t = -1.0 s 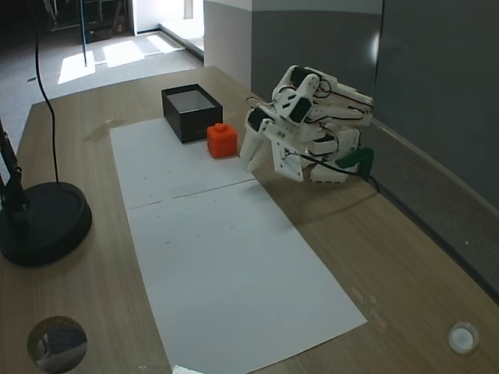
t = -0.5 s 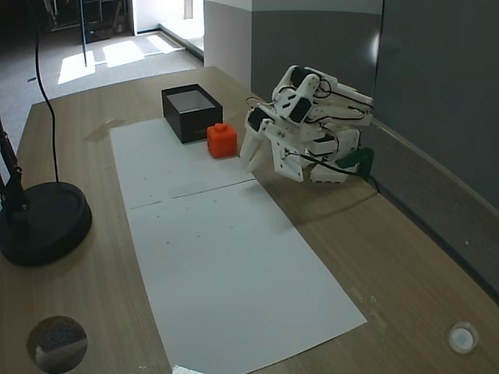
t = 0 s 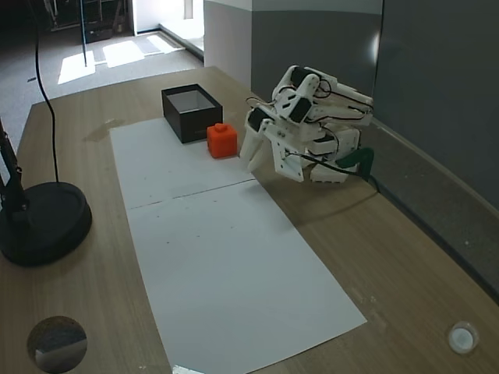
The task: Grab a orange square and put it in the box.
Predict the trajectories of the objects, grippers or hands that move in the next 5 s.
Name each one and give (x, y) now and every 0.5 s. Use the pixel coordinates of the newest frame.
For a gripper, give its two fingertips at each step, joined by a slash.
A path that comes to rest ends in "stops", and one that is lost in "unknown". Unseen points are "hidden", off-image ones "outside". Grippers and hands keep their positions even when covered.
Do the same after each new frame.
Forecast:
orange block: (222, 141) (222, 141) (222, 141) (222, 141) (222, 141) (222, 141) (222, 141) (222, 141) (223, 141) (215, 117) (199, 76)
white robot gripper: (242, 168)/(248, 171) (198, 80)/(213, 107) (209, 34)/(218, 64) (195, 58)/(225, 80) (189, 93)/(231, 105) (193, 107)/(235, 121) (197, 118)/(236, 129) (201, 129)/(236, 138) (208, 137)/(237, 143) (205, 114)/(225, 120) (188, 71)/(205, 79)

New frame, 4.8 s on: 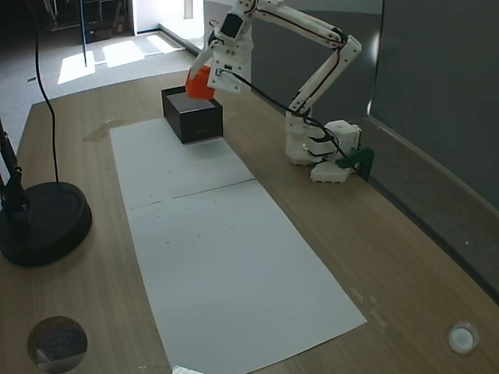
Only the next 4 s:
orange block: (201, 83) (195, 66) (192, 96) (190, 110) (189, 115) stops
white robot gripper: (190, 78)/(209, 86) (185, 62)/(198, 69) (181, 90)/(193, 98) (174, 80)/(191, 88) (212, 53)/(221, 60) (255, 42)/(257, 48) (260, 71)/(261, 76) (251, 113)/(254, 117) (241, 155)/(246, 159)

